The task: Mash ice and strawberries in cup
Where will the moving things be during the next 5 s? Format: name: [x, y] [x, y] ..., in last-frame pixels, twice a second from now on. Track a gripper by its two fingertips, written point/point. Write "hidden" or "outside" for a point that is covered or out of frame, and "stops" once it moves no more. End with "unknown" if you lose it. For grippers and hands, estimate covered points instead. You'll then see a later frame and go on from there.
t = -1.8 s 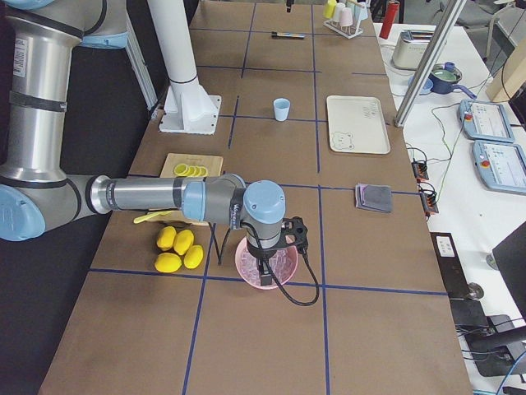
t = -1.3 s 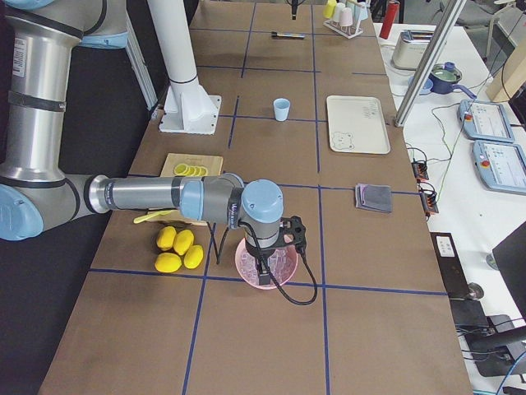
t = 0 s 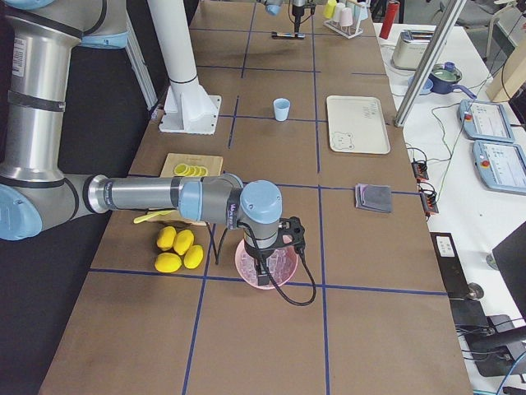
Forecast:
steel muddler with black tip: [288, 35] [289, 35] [291, 35] [308, 31] [327, 28] [317, 40] [304, 54] [289, 70] [282, 81] [286, 79] [290, 77]
robot's left gripper: [296, 32]/[294, 39] [295, 35]/[294, 40] [296, 37]/[296, 39] [317, 33]/[315, 35] [337, 25]/[334, 26] [337, 27]/[332, 27] [309, 46]/[304, 46] [290, 64]/[284, 65] [285, 75]/[279, 75] [288, 83]/[282, 84] [289, 83]/[283, 84]

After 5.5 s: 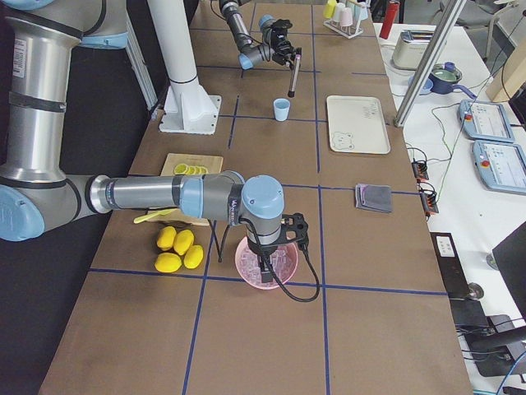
steel muddler with black tip: [294, 76] [298, 70] [301, 55] [303, 40] [301, 28] [297, 18] [293, 9] [291, 17] [289, 28] [287, 34] [286, 37]
robot's left gripper: [297, 69]/[292, 70] [304, 63]/[298, 65] [307, 59]/[302, 62] [311, 44]/[307, 48] [316, 18]/[314, 22] [309, 5]/[308, 8] [299, 7]/[299, 9] [300, 15]/[300, 18] [296, 29]/[296, 31] [293, 36]/[293, 38] [293, 35]/[292, 40]

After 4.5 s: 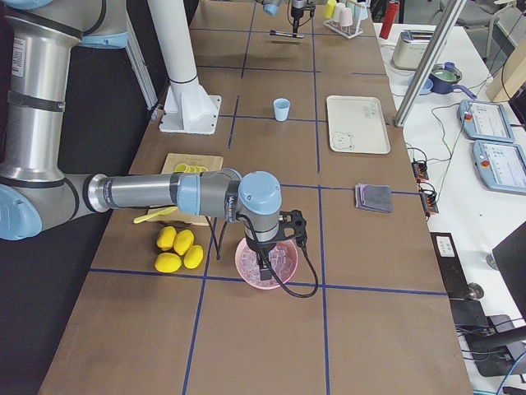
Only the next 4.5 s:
robot's left gripper: [293, 36]/[293, 38] [293, 35]/[292, 40] [297, 27]/[295, 35] outside/[300, 4] outside stops

